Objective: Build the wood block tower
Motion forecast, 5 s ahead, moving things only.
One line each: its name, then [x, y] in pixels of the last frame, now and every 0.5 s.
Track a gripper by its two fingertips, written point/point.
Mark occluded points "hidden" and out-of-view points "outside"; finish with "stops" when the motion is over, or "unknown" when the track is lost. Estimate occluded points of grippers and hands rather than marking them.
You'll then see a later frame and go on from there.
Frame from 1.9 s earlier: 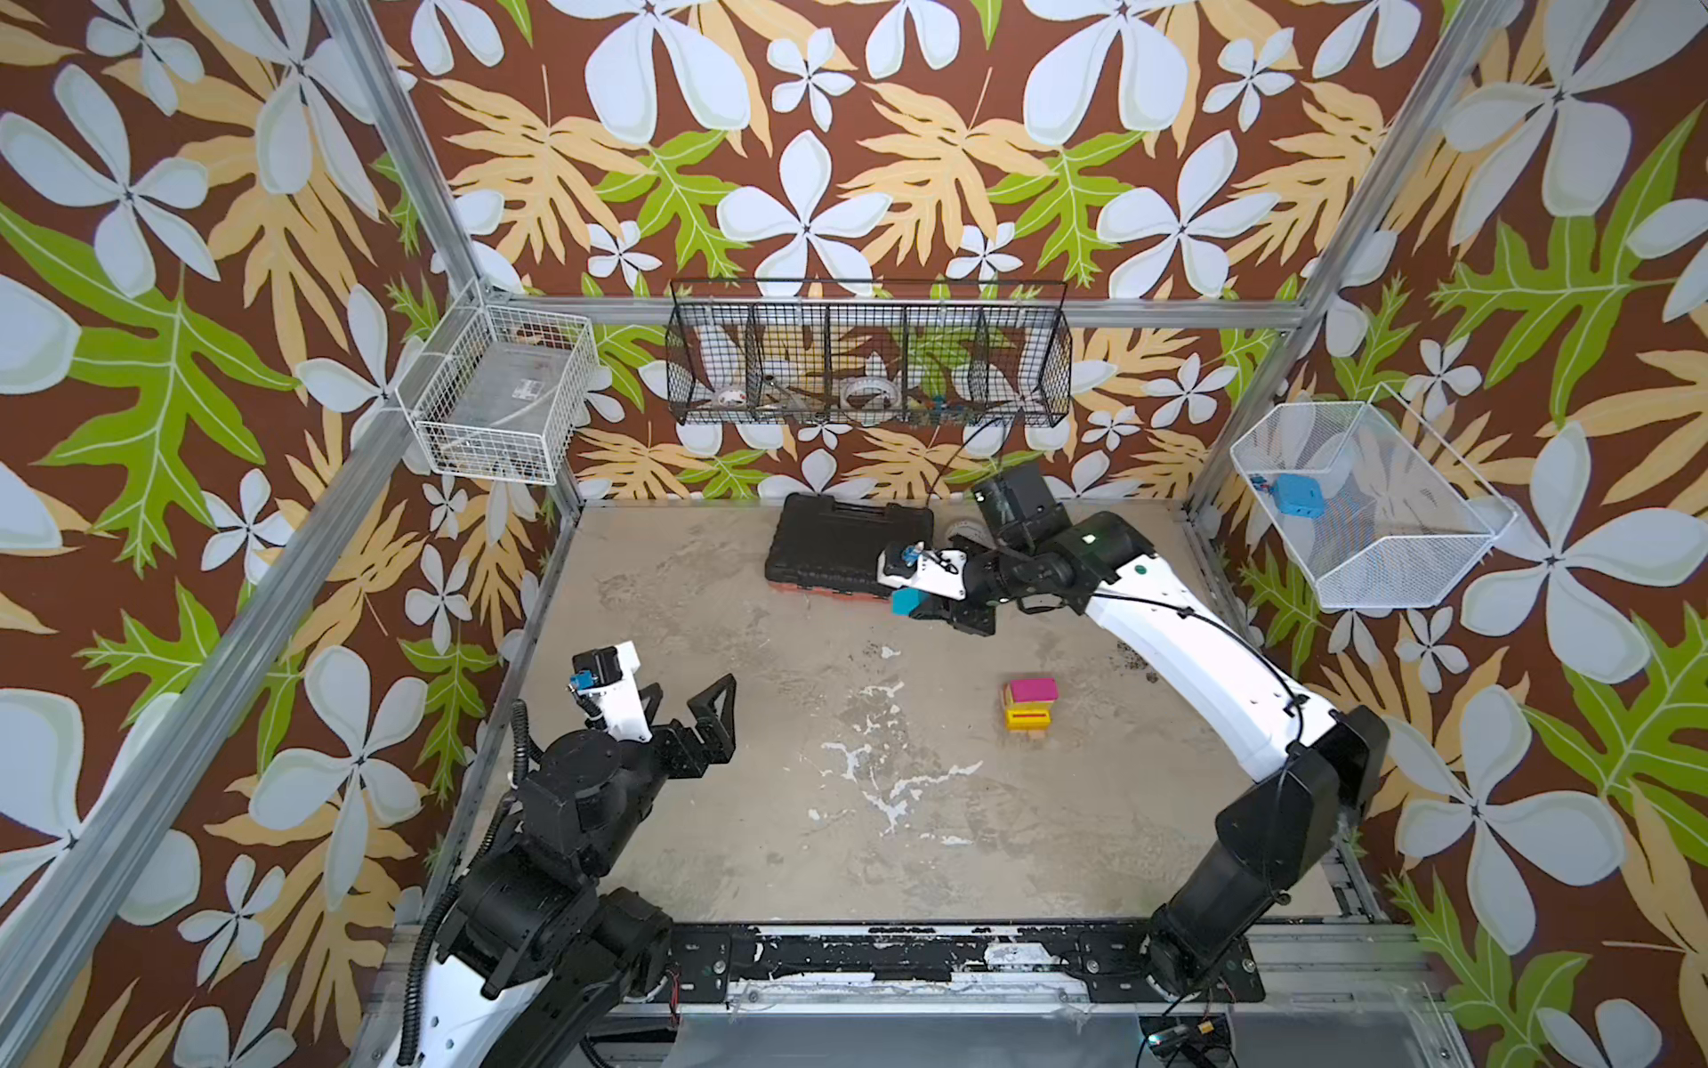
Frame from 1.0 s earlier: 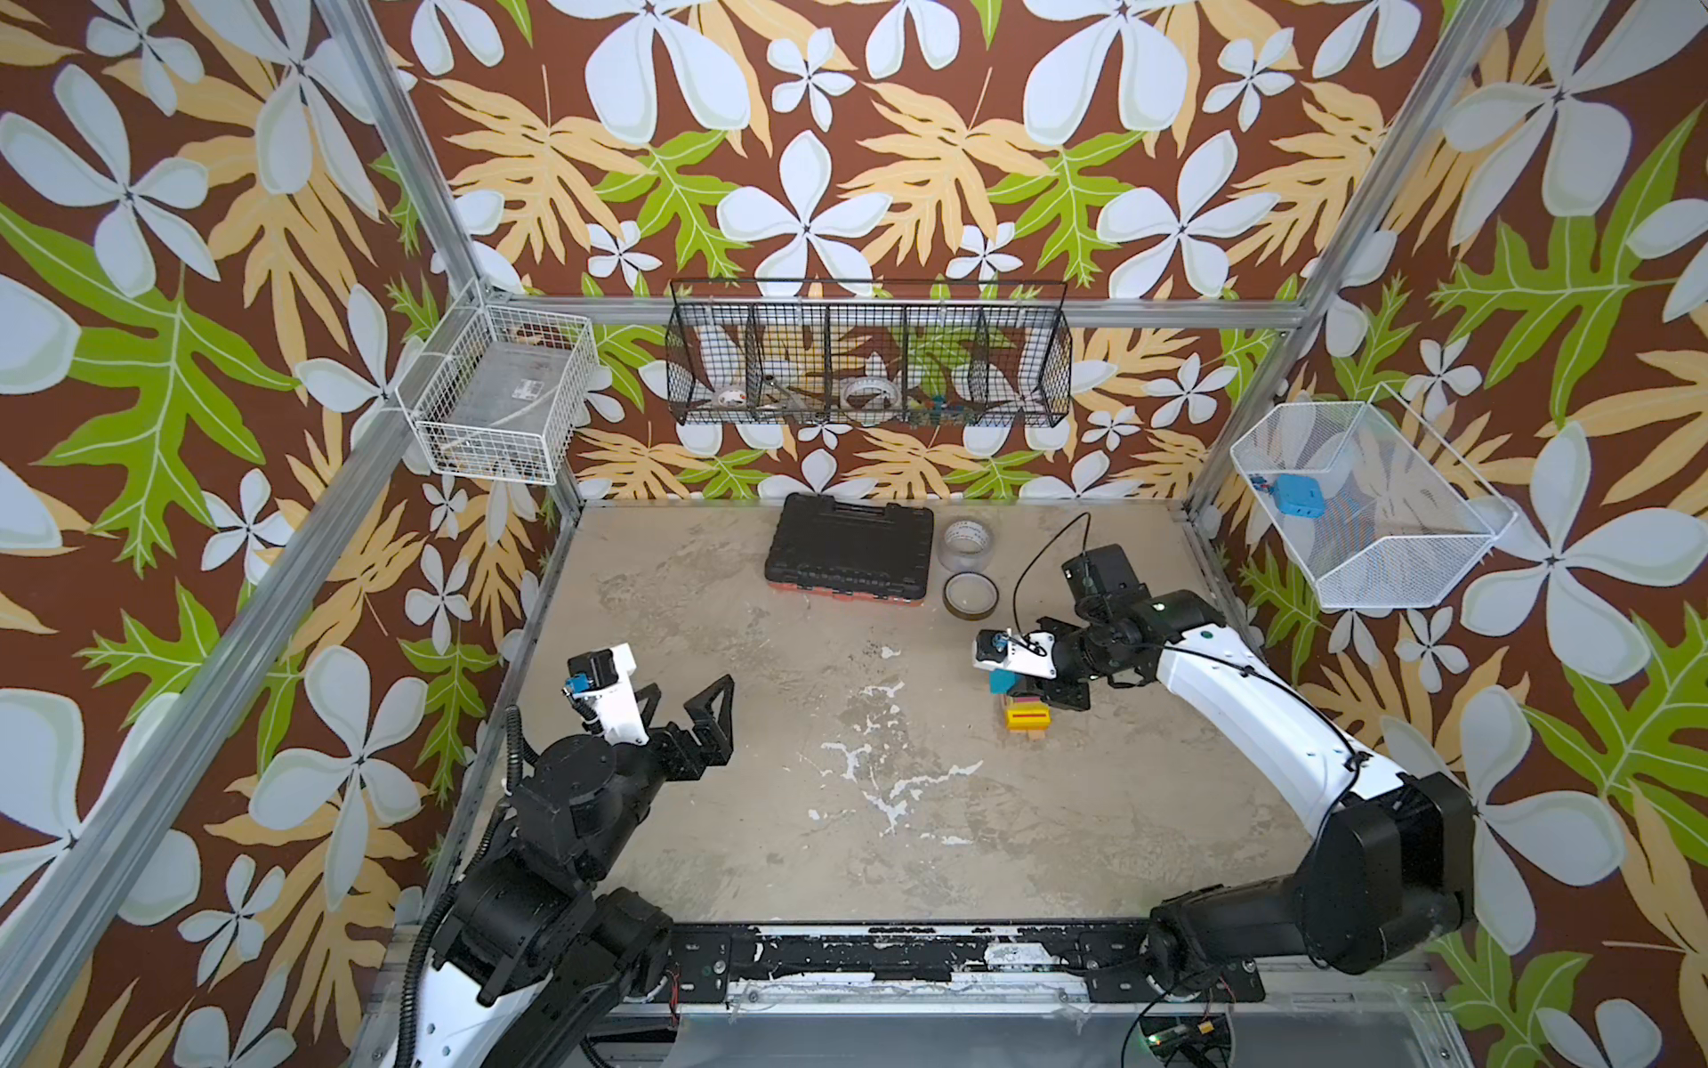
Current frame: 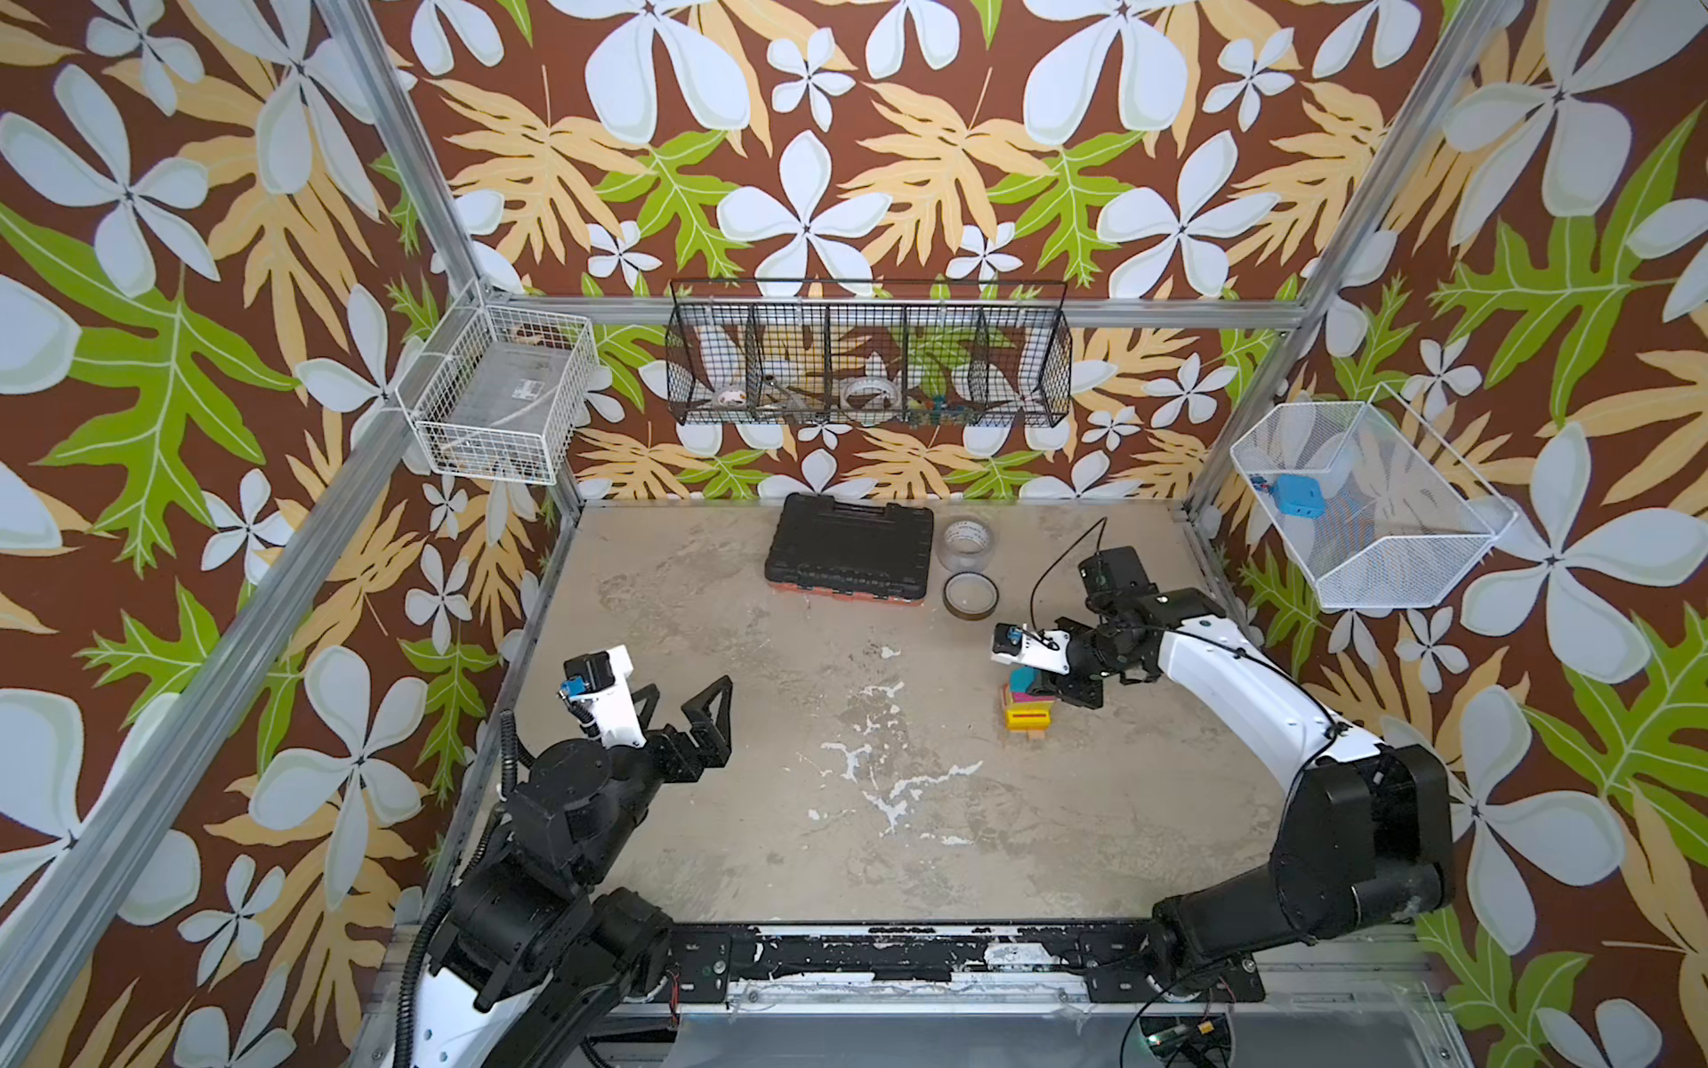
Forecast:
robot's left gripper: [659, 688]/[730, 681] [659, 688]/[730, 681] [659, 688]/[730, 681] [659, 688]/[730, 681] [659, 688]/[729, 681] [659, 688]/[730, 681] [679, 658]/[747, 658] [805, 673]/[841, 678] [890, 701]/[927, 713] [922, 674]/[955, 685] [950, 648]/[982, 660]
robot's right gripper: [1028, 690]/[1029, 675] [1032, 691]/[1032, 675] [1031, 689]/[1032, 673] [1031, 693]/[1033, 668] [1032, 694]/[1034, 668] [1038, 641]/[1042, 614] [1045, 570]/[1094, 530] [1074, 617]/[1117, 620] [1085, 671]/[1108, 672] [1076, 697]/[1088, 698] [1064, 703]/[1070, 704]

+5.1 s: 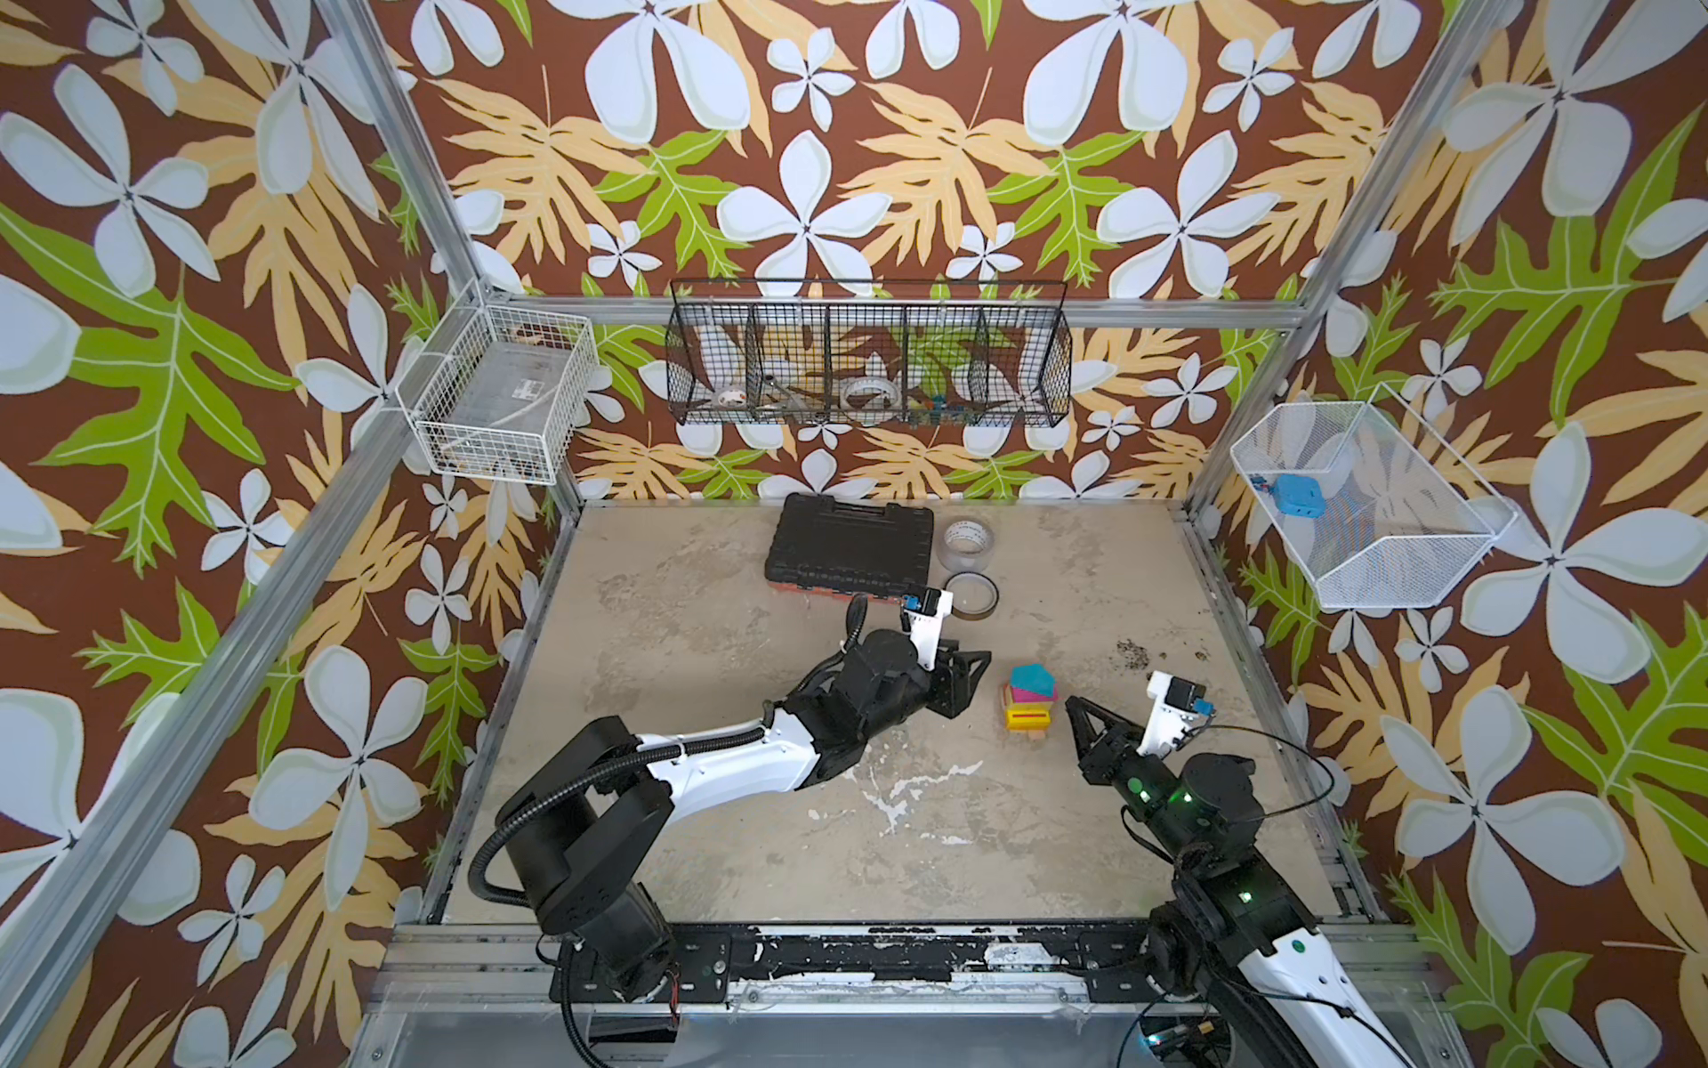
robot's left gripper: [958, 644]/[990, 656] [991, 635]/[1020, 645] [994, 636]/[1021, 646] [994, 644]/[1018, 655] [1000, 650]/[1022, 660] stops

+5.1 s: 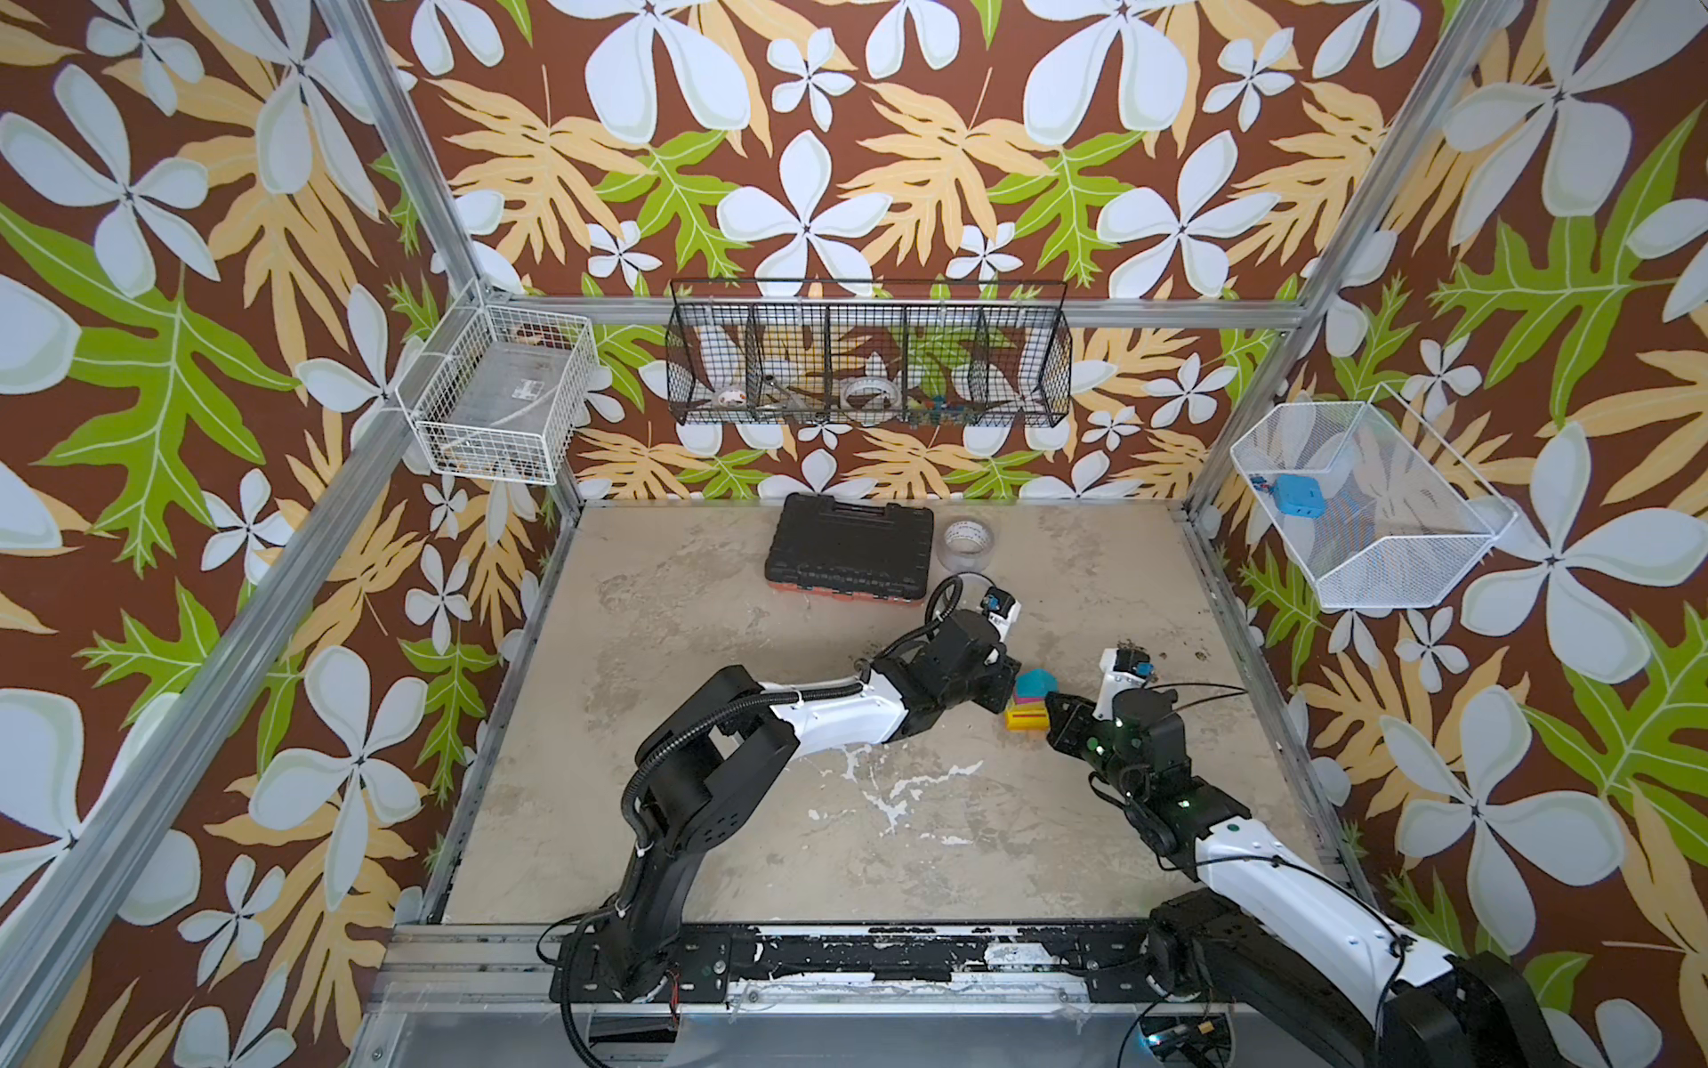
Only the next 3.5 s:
robot's left gripper: [1002, 657]/[1021, 666] [940, 629]/[966, 640] [698, 637]/[772, 623] [572, 705]/[642, 670] [599, 678]/[668, 652] [621, 669]/[689, 651] stops
robot's right gripper: [1047, 696]/[1053, 699] [1058, 698]/[1073, 705] [1118, 627]/[1172, 659] [1165, 579]/[1236, 609] [1147, 647]/[1216, 675] [1103, 636]/[1170, 650] [1104, 652]/[1174, 664] [1103, 650]/[1173, 662]

